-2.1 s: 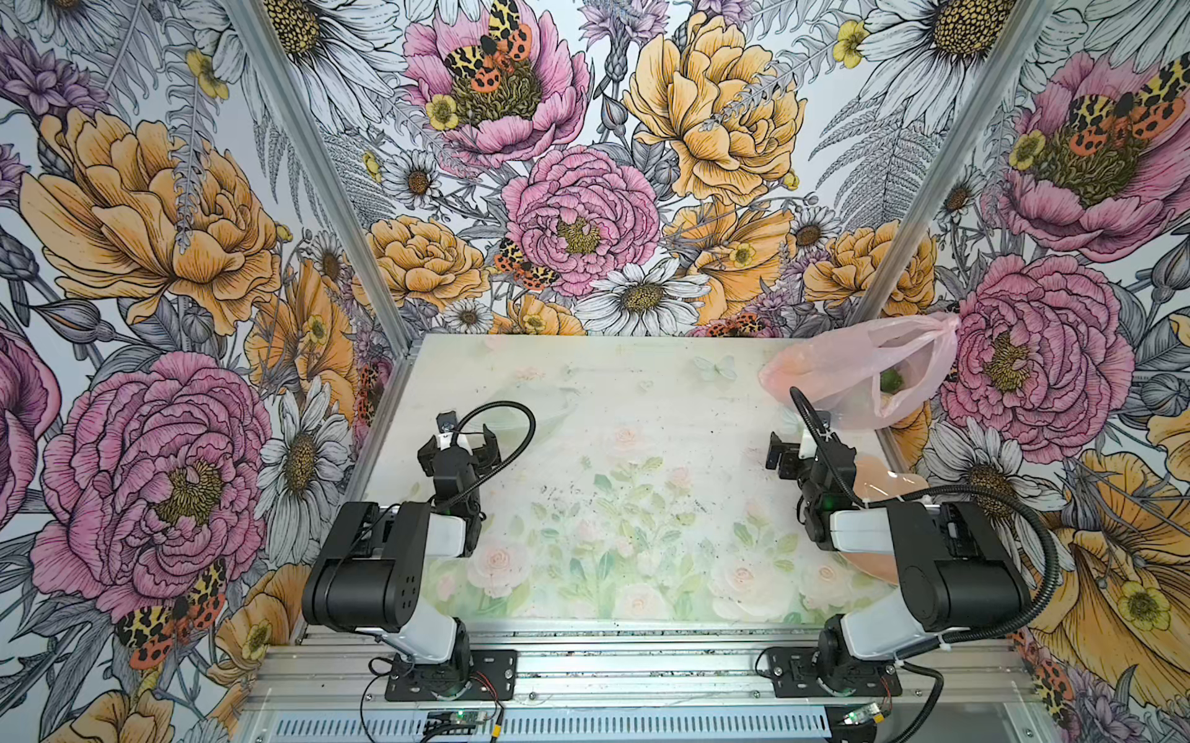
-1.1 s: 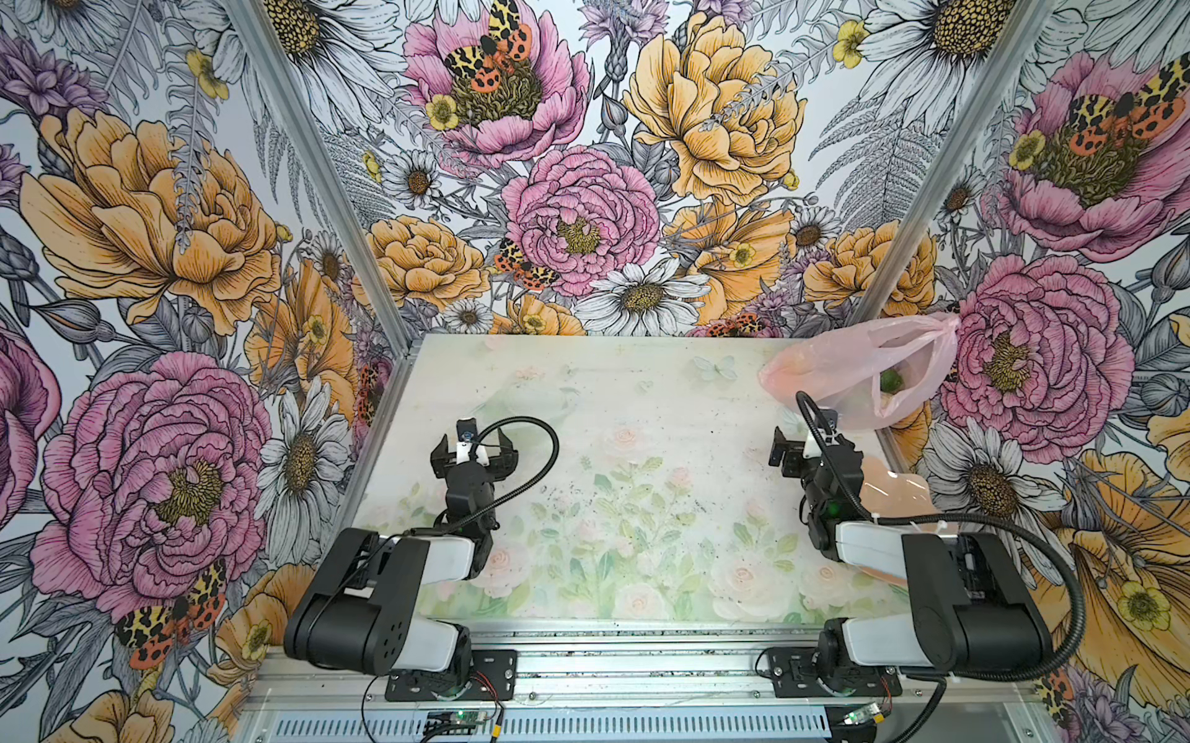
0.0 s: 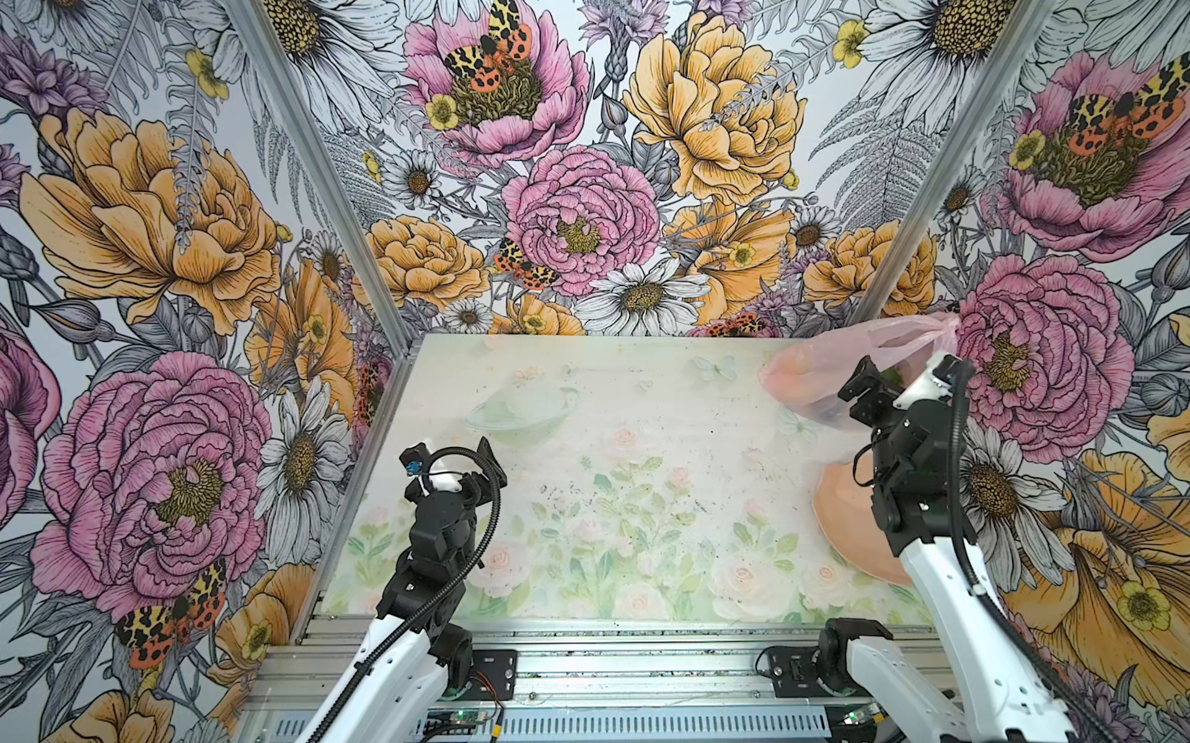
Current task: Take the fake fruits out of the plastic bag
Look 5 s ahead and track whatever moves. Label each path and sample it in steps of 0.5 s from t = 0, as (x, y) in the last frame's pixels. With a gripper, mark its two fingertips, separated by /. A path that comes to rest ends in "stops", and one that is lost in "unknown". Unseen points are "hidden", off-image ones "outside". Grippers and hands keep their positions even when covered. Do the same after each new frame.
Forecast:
pink plastic bag: (861, 371) (861, 371) (856, 373) (837, 377) (789, 383) (701, 417) (645, 433) (651, 425) (654, 425) (654, 422) (643, 425)
robot's left gripper: (437, 460)/(484, 441) (442, 465)/(488, 447) (451, 461)/(496, 445) (451, 461)/(497, 445) (450, 461)/(495, 445) (447, 463)/(492, 445) (451, 470)/(495, 452) (545, 418)/(593, 419) (621, 404)/(665, 422) (604, 399)/(618, 400) (608, 410)/(610, 410)
robot's right gripper: (865, 360)/(917, 388) (905, 326)/(961, 354) (922, 315)/(975, 340) (909, 328)/(916, 331) (799, 300)/(800, 300) (662, 336)/(663, 336) (611, 381)/(651, 364) (669, 404)/(718, 388) (702, 429)/(749, 421) (676, 433)/(721, 426) (627, 404)/(680, 400)

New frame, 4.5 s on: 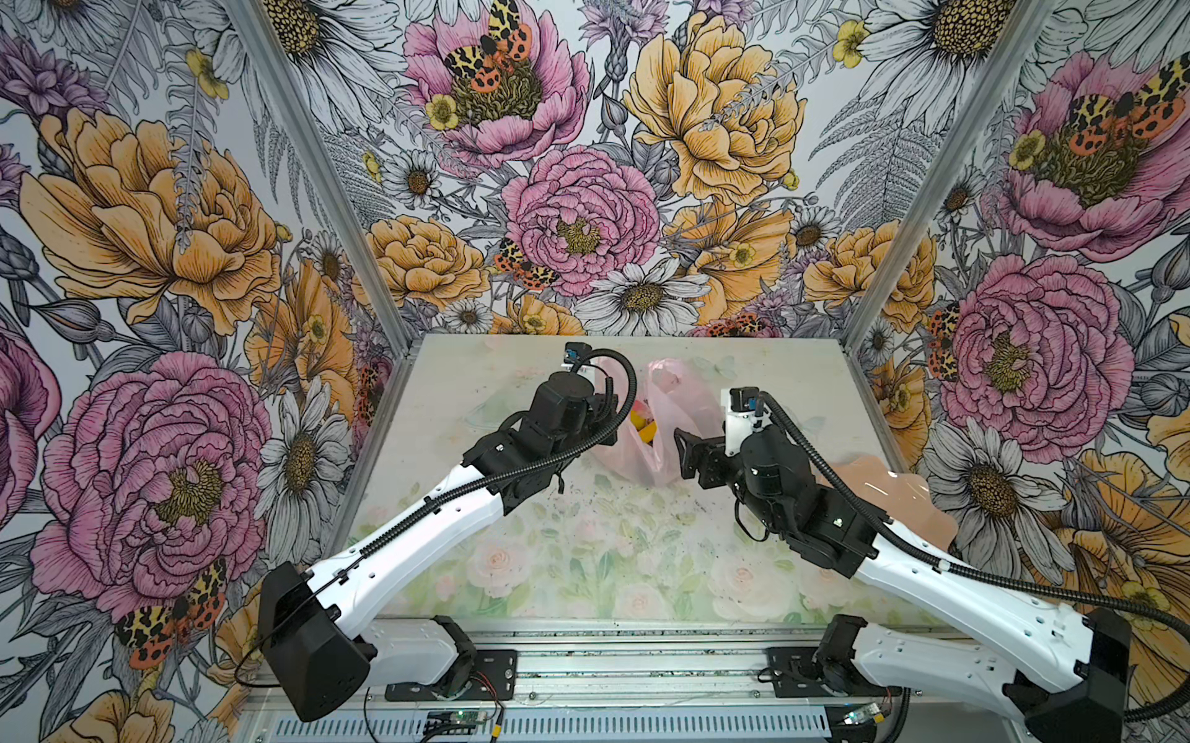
pink plastic bag: (654, 422) (643, 425) (636, 411) (607, 394) (586, 444) stops
yellow fake banana: (643, 425) hidden (642, 422) hidden hidden hidden hidden hidden hidden hidden (549, 443)
robot's left gripper: (604, 399)/(619, 400) (608, 410)/(610, 410) (580, 373)/(580, 373) (520, 330)/(520, 330) (522, 475)/(523, 475) (516, 476)/(541, 471) (601, 474)/(632, 484) (611, 440)/(635, 439) (579, 465)/(604, 463) (494, 482)/(528, 467) (500, 491)/(526, 474)
robot's right gripper: (676, 433)/(721, 427) (627, 404)/(680, 400) (693, 352)/(695, 352) (681, 326)/(682, 326) (657, 452)/(658, 452) (652, 437)/(653, 437) (648, 420)/(648, 420) (651, 438)/(652, 438) (659, 441)/(660, 441) (661, 455)/(662, 455) (654, 463)/(655, 463)

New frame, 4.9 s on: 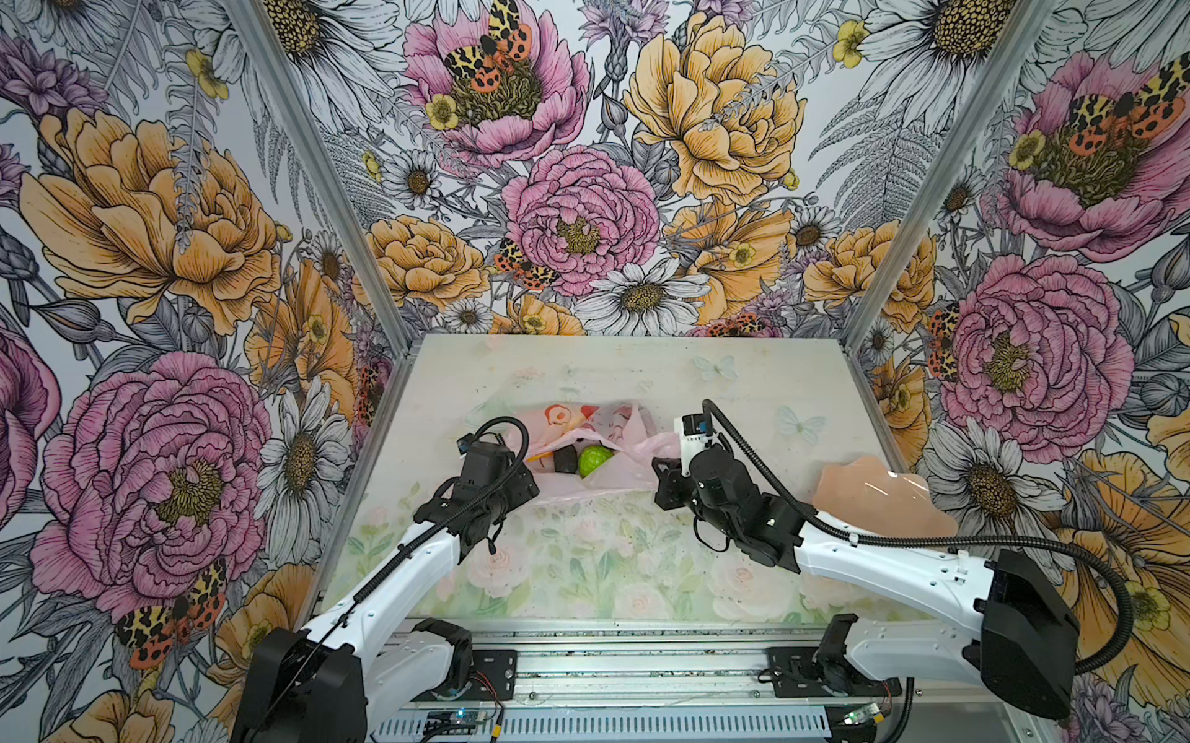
robot's left gripper: (498, 494)/(530, 475) (520, 461)/(520, 461) (524, 460)/(524, 460) (528, 450)/(528, 450) (524, 452)/(524, 452) (529, 457)/(529, 457) (529, 461)/(529, 461) (530, 470)/(530, 470) (531, 469)/(531, 469) (512, 462)/(512, 462) (485, 465)/(485, 465)
robot's right gripper: (654, 463)/(654, 463) (680, 454)/(680, 454) (683, 447)/(685, 448) (665, 455)/(701, 458) (679, 496)/(713, 488) (630, 480)/(654, 472) (624, 433)/(650, 430) (611, 426)/(648, 421) (606, 442)/(645, 435) (633, 418)/(634, 418) (656, 430)/(657, 430)

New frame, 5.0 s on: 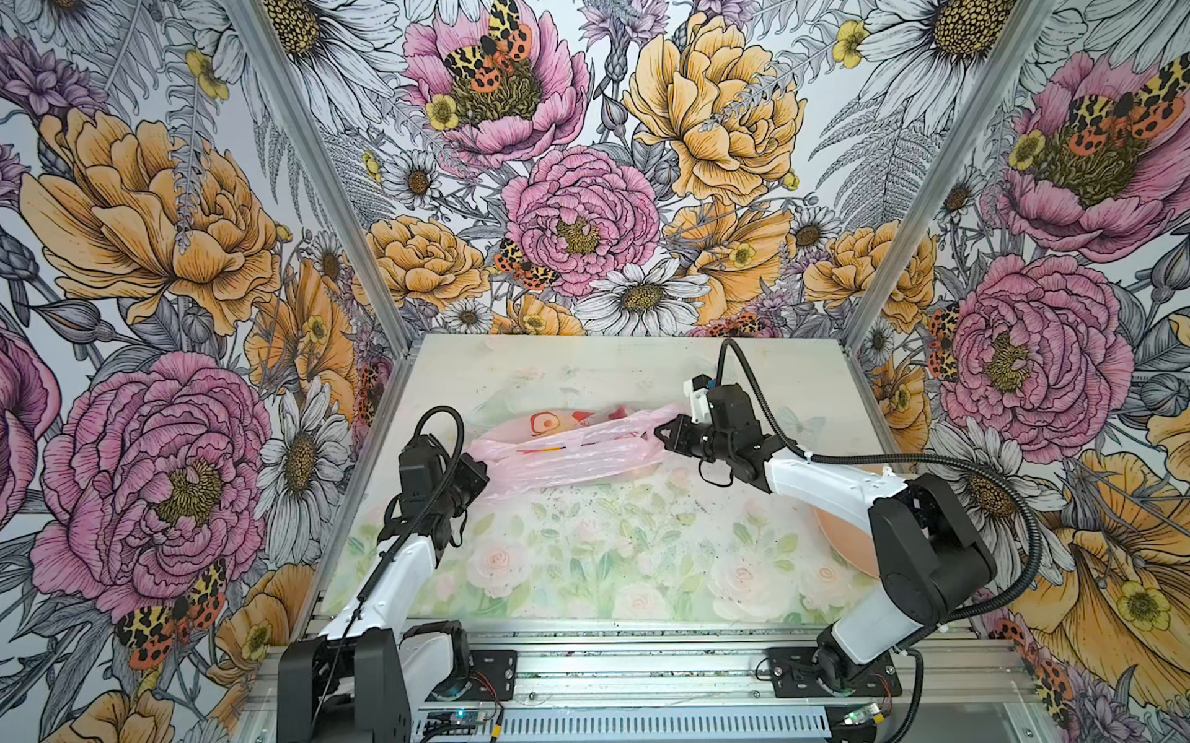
pink plastic bag: (567, 448) (589, 451) (589, 457) (603, 453) (615, 451) stops
yellow fake banana: (550, 448) (548, 450) (545, 457) (553, 466) (558, 472) hidden (573, 451) (567, 457) (578, 453) hidden (580, 450)
cream fake pear: (632, 455) (638, 453) (634, 464) hidden hidden hidden (651, 461) stops
black fake avocado: hidden (567, 453) (560, 463) (570, 466) (578, 471) (581, 473) (583, 466) (584, 463) hidden hidden hidden
robot's left gripper: (485, 465)/(485, 465) (504, 467)/(527, 453) (516, 479)/(534, 468) (524, 499)/(524, 499) (559, 488)/(559, 488) (565, 492)/(565, 492) (538, 463)/(538, 463) (533, 475)/(557, 468) (558, 463)/(590, 470) (545, 441)/(592, 452) (501, 451)/(531, 443)
robot's right gripper: (656, 430)/(657, 430) (667, 445)/(668, 445) (658, 459)/(659, 459) (693, 422)/(694, 422) (673, 415)/(697, 432) (657, 423)/(681, 436) (677, 466)/(678, 467) (682, 471)/(683, 471) stops

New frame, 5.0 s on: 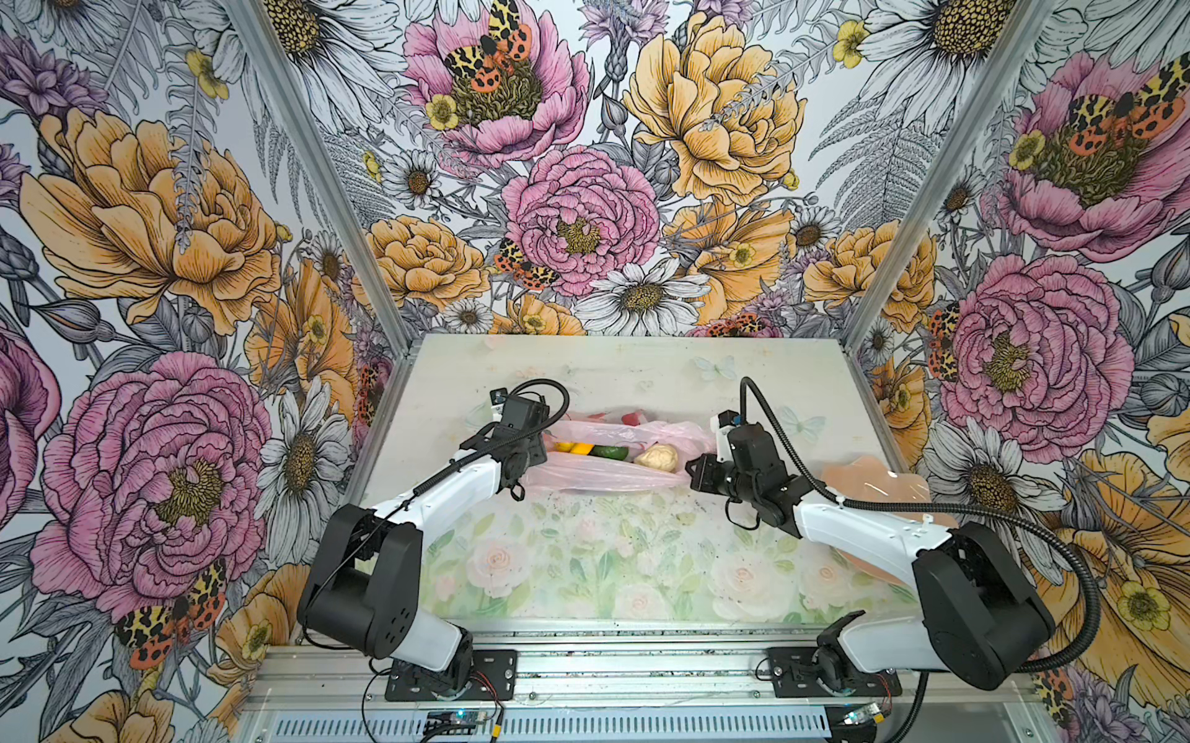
pink plastic bag: (615, 453) (590, 455) (586, 460) (586, 463) (582, 451) (576, 448) (582, 450) (584, 451) (586, 459) (584, 466) (582, 446)
yellow fake banana: (580, 450) (562, 457) (554, 463) (554, 463) (556, 457) (552, 451) (554, 453) (556, 456) (554, 463) (548, 472) (560, 440)
bright green fake fruit: (610, 468) (598, 471) (596, 478) (599, 483) (593, 477) (584, 466) (588, 468) stops
cream fake pear: (658, 457) (636, 450) (627, 449) (625, 451) (623, 446) (621, 440) (625, 442) (627, 446) (630, 451) (630, 457) (619, 444)
dark green fake lime: (610, 451) (590, 453) (583, 455) (584, 457) (582, 455) (578, 450) (582, 451) (585, 453) (584, 455) (584, 459) (584, 448)
yellow fake lemon: (562, 448) (542, 456) (536, 460) (537, 459) (537, 453) (534, 450) (537, 450) (539, 452) (537, 459) (534, 472) (537, 442)
robot's left gripper: (501, 451)/(531, 443) (506, 465)/(506, 465) (513, 466)/(513, 466) (526, 465)/(526, 465) (524, 453)/(524, 453) (511, 451)/(511, 451) (522, 451)/(522, 451) (513, 460)/(532, 450) (520, 483)/(531, 476) (510, 493)/(511, 492) (521, 450)/(526, 446)
robot's right gripper: (688, 466)/(688, 466) (677, 450)/(678, 450) (663, 456)/(692, 455) (628, 445)/(665, 421) (628, 407)/(639, 399) (642, 402)/(643, 402) (636, 412)/(658, 411) (644, 430)/(677, 426) (663, 462)/(674, 461) (671, 470)/(673, 470) (641, 439)/(653, 438)

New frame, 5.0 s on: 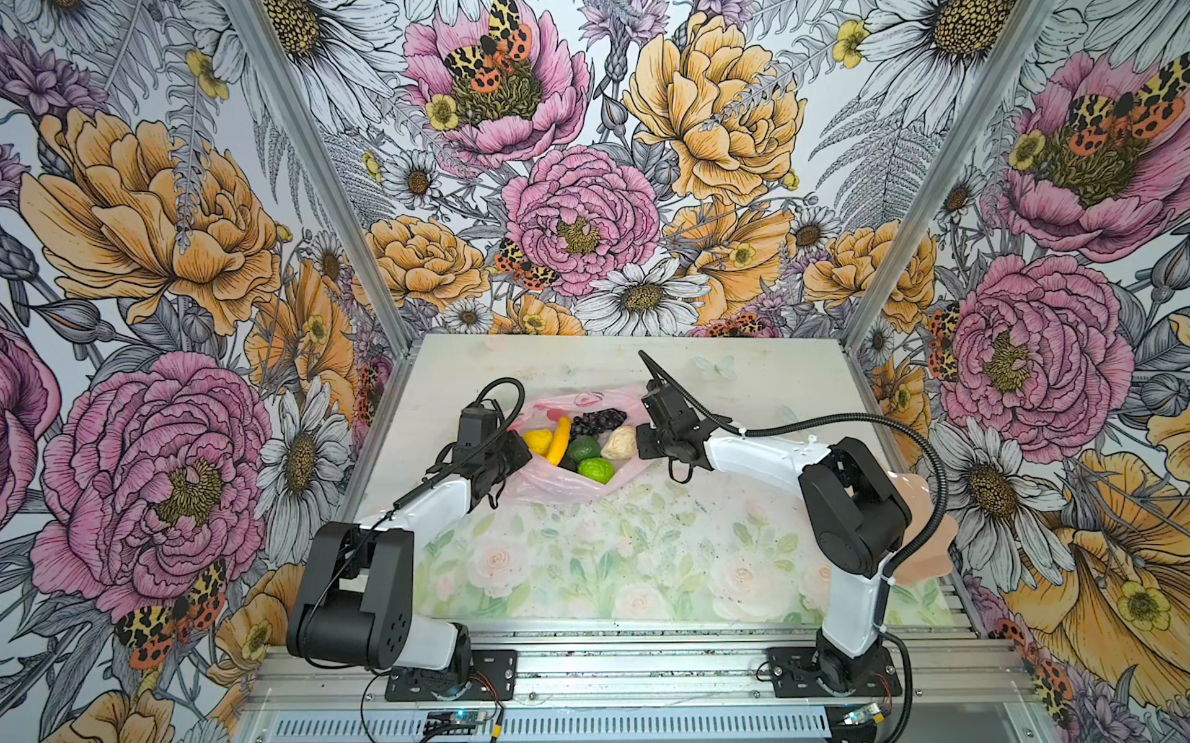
pink plastic bag: (582, 446) (582, 446) (579, 447) (559, 448) stops
yellow fake banana: (560, 440) (560, 440) (557, 446) (541, 448) (525, 456) (515, 463) stops
bright green fake fruit: (595, 472) (595, 472) (595, 469) (577, 467) (565, 477) (560, 485) stops
cream fake pear: (619, 444) (619, 445) (618, 441) (602, 440) (590, 447) stops
dark green fake lime: (584, 448) (584, 448) (584, 446) (570, 446) (555, 450) stops
black fake avocado: (567, 463) (567, 463) (567, 465) (552, 465) (537, 474) (528, 481) stops
dark purple fake grapes: (597, 422) (597, 423) (597, 419) (582, 422) (570, 428) stops
yellow fake lemon: (537, 442) (539, 441) (538, 445) (522, 446) (507, 452) stops
robot's left gripper: (521, 450)/(526, 446) (526, 446)/(531, 444) (524, 463)/(529, 460) (494, 471)/(498, 467) (487, 463)/(493, 459) (490, 480)/(497, 476) (495, 474)/(500, 471) stops
robot's right gripper: (641, 439)/(653, 438) (632, 426)/(668, 418) (619, 395)/(649, 387) (585, 388)/(608, 383) (576, 409)/(606, 401) (599, 422)/(630, 413) (630, 413)/(666, 406) (767, 430)/(815, 445) (816, 481)/(864, 509) (810, 497)/(857, 525) (772, 503)/(818, 525)

